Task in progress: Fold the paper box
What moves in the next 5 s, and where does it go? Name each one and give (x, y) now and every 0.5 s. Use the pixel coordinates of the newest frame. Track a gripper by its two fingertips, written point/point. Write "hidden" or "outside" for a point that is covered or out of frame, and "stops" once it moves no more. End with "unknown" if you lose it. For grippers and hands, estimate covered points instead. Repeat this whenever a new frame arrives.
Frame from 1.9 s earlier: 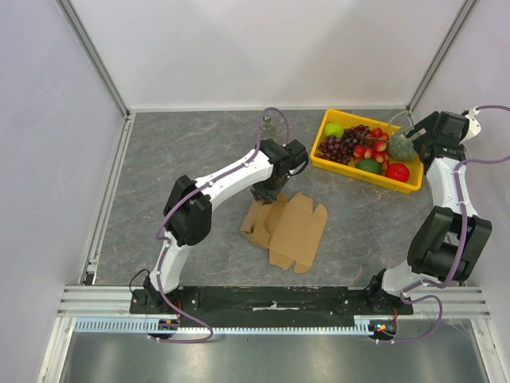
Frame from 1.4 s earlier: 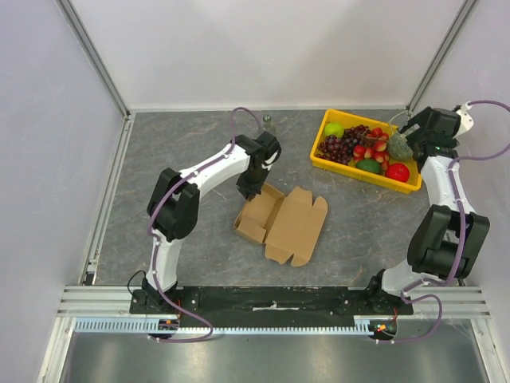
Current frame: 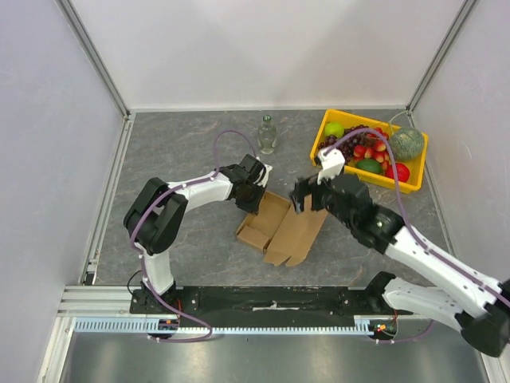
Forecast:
brown cardboard box: (283, 227) (289, 225) (293, 225) (292, 225) (292, 225) (292, 228) (294, 228) (296, 229) (299, 231) stops
robot's left gripper: (256, 214)/(256, 214) (261, 212)/(261, 212) (266, 212)/(266, 212) (266, 212)/(266, 212) (266, 212)/(266, 212) (268, 214)/(268, 214) (268, 214)/(268, 214) (267, 214)/(268, 215) (266, 215)/(268, 216) (263, 214)/(269, 217) (265, 205)/(273, 209)
robot's right gripper: (291, 191)/(316, 181) (262, 243)/(277, 221) (252, 247)/(262, 228) (254, 246)/(261, 233) (254, 244)/(259, 235) (256, 241)/(257, 240) (250, 248)/(259, 233) (250, 245)/(257, 232) (251, 246)/(258, 235) (253, 245)/(257, 239) (255, 244)/(256, 243)

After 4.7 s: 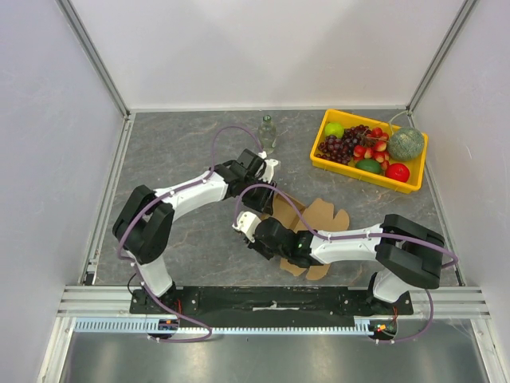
brown cardboard box: (304, 234) (300, 230) (298, 231) (294, 232) (293, 232) (294, 233) (294, 235) (295, 236) (296, 236) (297, 232) (303, 236)
robot's left gripper: (265, 210)/(272, 214) (254, 198)/(265, 201) (218, 200)/(237, 203) (168, 188)/(191, 185) (168, 186)/(191, 185) stops
robot's right gripper: (255, 245)/(257, 241) (255, 246)/(256, 245) (255, 249)/(256, 248) (250, 249)/(250, 249) (250, 250)/(250, 250) (250, 251)/(250, 251) (252, 251)/(252, 251) (251, 253)/(251, 253) (251, 256)/(252, 253) (255, 262)/(261, 248) (255, 257)/(264, 239)

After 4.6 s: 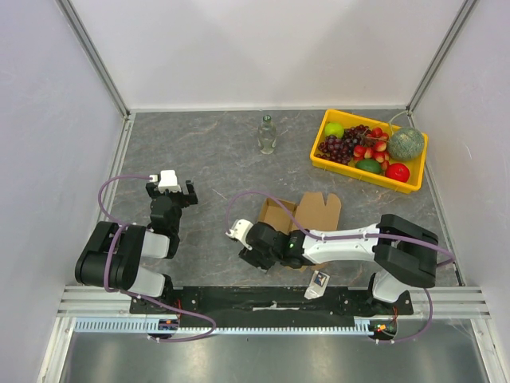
brown cardboard box: (298, 231) (305, 238) (301, 247) (301, 246) (303, 245) (305, 243) (291, 230) (285, 224) stops
robot's left gripper: (166, 183)/(190, 182) (166, 183)/(190, 182) (166, 183)/(190, 182) (163, 183)/(188, 180) (160, 163)/(186, 157) (180, 170)/(204, 168) (196, 157)/(218, 157) (209, 153)/(229, 155) (227, 151)/(252, 157) (266, 181)/(290, 196) (257, 202)/(277, 214)
robot's right gripper: (256, 262)/(264, 246) (255, 255)/(264, 237) (262, 252)/(273, 233) (266, 254)/(276, 239) (268, 250)/(276, 240) (264, 246)/(271, 238) (260, 244)/(261, 241) (261, 258)/(266, 239) (262, 241)/(278, 216) (322, 194)/(350, 193) (339, 195)/(366, 197)

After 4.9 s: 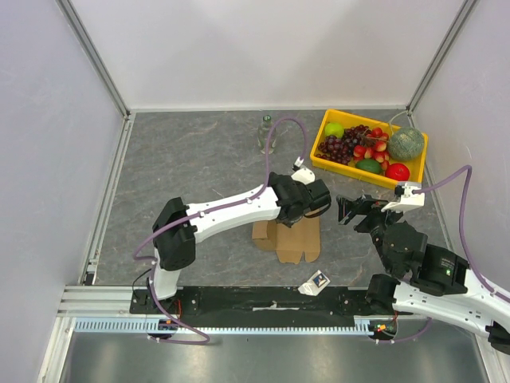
brown cardboard box: (287, 223) (287, 223) (287, 223) (293, 232) (294, 232) (292, 229) (291, 227) (292, 226) (293, 228) (293, 231) (293, 232)
robot's left gripper: (257, 201)/(278, 214) (257, 208)/(272, 217) (255, 215)/(263, 220) (255, 222)/(255, 223) (251, 225)/(251, 225) (252, 225)/(252, 226) (256, 226)/(258, 226) (256, 228)/(258, 229) stops
robot's right gripper: (339, 195)/(366, 197) (339, 195)/(365, 197) (340, 195)/(365, 197) (332, 196)/(358, 196) (310, 203)/(335, 195) (290, 225)/(300, 215) (272, 242)/(279, 229) (266, 254)/(271, 242) (262, 258)/(266, 247) (263, 257)/(265, 254) (261, 260)/(264, 250)

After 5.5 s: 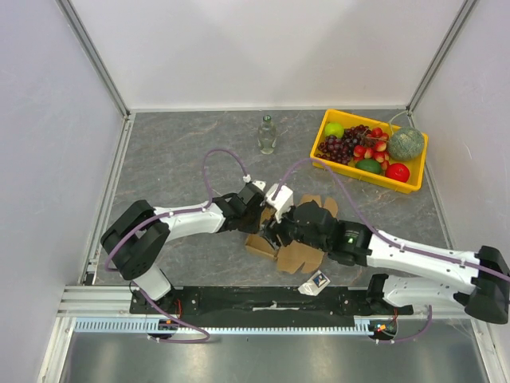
brown cardboard box: (292, 232) (281, 219) (275, 207) stops
robot's left gripper: (256, 228)/(257, 228) (248, 218)/(249, 218) (240, 214)/(241, 214) (240, 214)/(241, 214) (241, 214)/(241, 214) (241, 214)/(241, 214) stops
robot's right gripper: (259, 232)/(271, 217) (302, 226)/(321, 223) (311, 252)/(333, 253) (303, 273)/(326, 277) (306, 279)/(328, 287) (309, 278)/(328, 286) (312, 280)/(325, 284) (314, 279)/(322, 281) (305, 255)/(311, 256) (317, 264)/(325, 266) (306, 261)/(334, 265)

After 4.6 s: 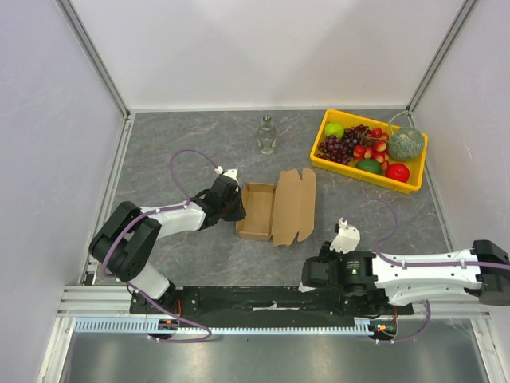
small white printed packet: (314, 281) (311, 281) hidden hidden hidden hidden hidden hidden (257, 203) (258, 216) (258, 219)
robot's right gripper: (316, 264)/(324, 266) (302, 259)/(330, 261) (301, 258)/(329, 259) (305, 269)/(328, 274) (304, 273)/(321, 277) (307, 274)/(315, 276) (295, 268)/(300, 268) (273, 231)/(279, 231) (259, 197)/(273, 195) (290, 178)/(311, 179) (308, 196)/(330, 200)

